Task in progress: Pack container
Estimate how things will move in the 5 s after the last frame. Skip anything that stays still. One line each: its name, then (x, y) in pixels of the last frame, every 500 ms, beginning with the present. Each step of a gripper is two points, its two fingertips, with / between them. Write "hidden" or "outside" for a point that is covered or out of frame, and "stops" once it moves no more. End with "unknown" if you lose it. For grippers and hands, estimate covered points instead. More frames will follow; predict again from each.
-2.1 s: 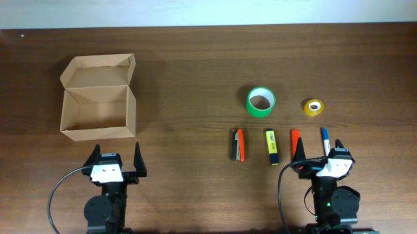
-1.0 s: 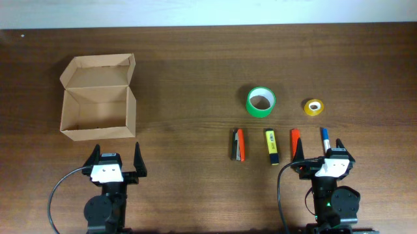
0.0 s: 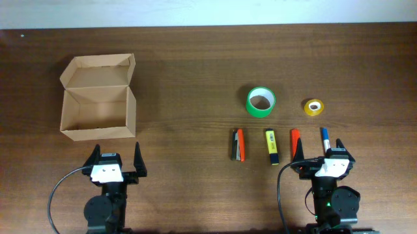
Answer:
open cardboard box: (99, 98) (99, 98) (99, 98) (99, 98) (99, 98) (99, 98) (99, 98) (99, 98) (99, 97) (104, 80) (131, 54)
robot's left gripper: (100, 145)/(136, 143) (104, 144)/(140, 144) (106, 140)/(142, 140) (68, 64)/(109, 62) (75, 71)/(114, 70) (80, 79)/(111, 77) (109, 106)/(126, 105) (121, 116)/(138, 116) (119, 108)/(134, 108) (131, 109)/(131, 109) (171, 64)/(171, 64)
robot's right gripper: (300, 139)/(336, 140) (300, 139)/(336, 140) (305, 137)/(340, 139) (336, 80)/(382, 82) (379, 81)/(416, 95) (402, 90)/outside stops

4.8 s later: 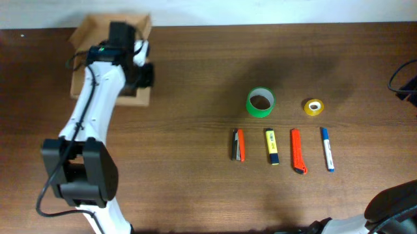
open cardboard box: (111, 60) (161, 45) (177, 65) (188, 76) (192, 79) (195, 80) (196, 77) (194, 79) (195, 84) stops
robot's left gripper: (149, 77)/(149, 77) (202, 71)/(202, 71) (219, 95)/(219, 95) (222, 96)/(222, 96) (224, 98)/(224, 98) (228, 98)/(228, 98) (227, 95)/(227, 95) (222, 98)/(231, 97) (211, 97)/(240, 97) (212, 57)/(246, 58) (115, 29)/(156, 21)

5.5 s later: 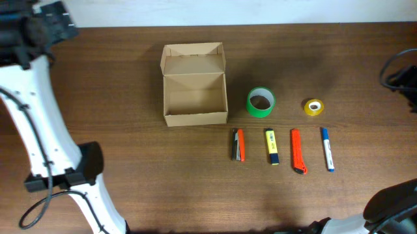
green tape roll: (261, 102) (261, 102) (261, 102) (261, 102) (261, 102) (261, 102) (263, 91) (265, 77) (268, 64) (237, 72) (213, 85)
robot's left gripper: (13, 40)/(57, 24) (17, 78)/(52, 60) (4, 106)/(49, 90) (27, 122)/(66, 111) stops
robot's right gripper: (383, 78)/(406, 99) (313, 68)/(352, 70) (309, 81)/(343, 83) (289, 90)/(311, 92) (264, 94)/(285, 91) (263, 105)/(278, 102) (271, 107)/(271, 107) (273, 91)/(273, 91) (280, 66)/(280, 66) (259, 48)/(259, 47) (220, 86)/(221, 86)

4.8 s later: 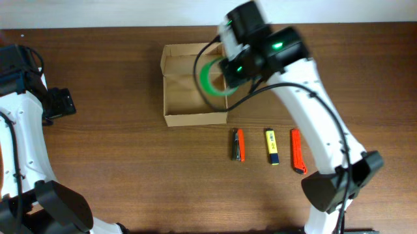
green tape roll: (218, 77) (208, 93) (206, 95) (203, 97) (205, 95) (208, 99) stops
robot's right gripper: (229, 76)/(229, 76) (219, 89)/(219, 89) (213, 90)/(214, 90) (213, 90)/(213, 90) (217, 86)/(217, 86) (219, 94)/(219, 94) (219, 99)/(219, 99) (211, 104)/(226, 94) (208, 92)/(227, 79) (277, 67)/(292, 63) (319, 97)/(338, 98)

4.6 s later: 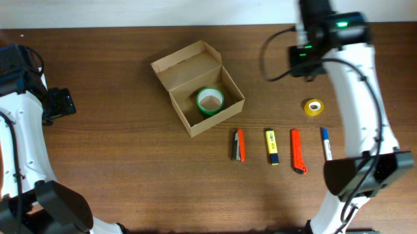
small yellow tape roll: (313, 107) (313, 107) (313, 107) (313, 107) (313, 107) (313, 107) (313, 107) (314, 107) (315, 108) (316, 104) (311, 81)
robot's right gripper: (298, 70)/(313, 68) (318, 108)/(337, 110) (314, 118)/(334, 123) (316, 92)/(336, 96) (315, 95)/(335, 100) (321, 99)/(342, 104) (319, 104)/(338, 110) (316, 108)/(334, 113) (318, 109)/(320, 109) (319, 108)/(320, 109) (331, 79)/(331, 79)

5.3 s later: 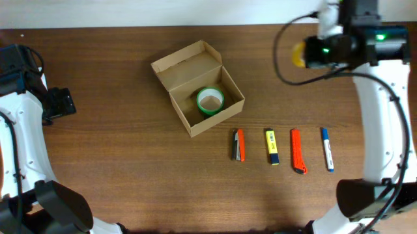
small yellow tape roll: (303, 55) (254, 71) (216, 98) (210, 92) (210, 101) stops
robot's right gripper: (304, 51)/(305, 51) (239, 76)/(239, 76) (217, 90)/(217, 90) (213, 86)/(213, 86) (211, 93)/(211, 93) (208, 100)/(216, 92) (239, 55)/(256, 45) (311, 96)/(331, 94) (326, 135)/(345, 137) (323, 146)/(339, 147) (322, 143)/(339, 143)

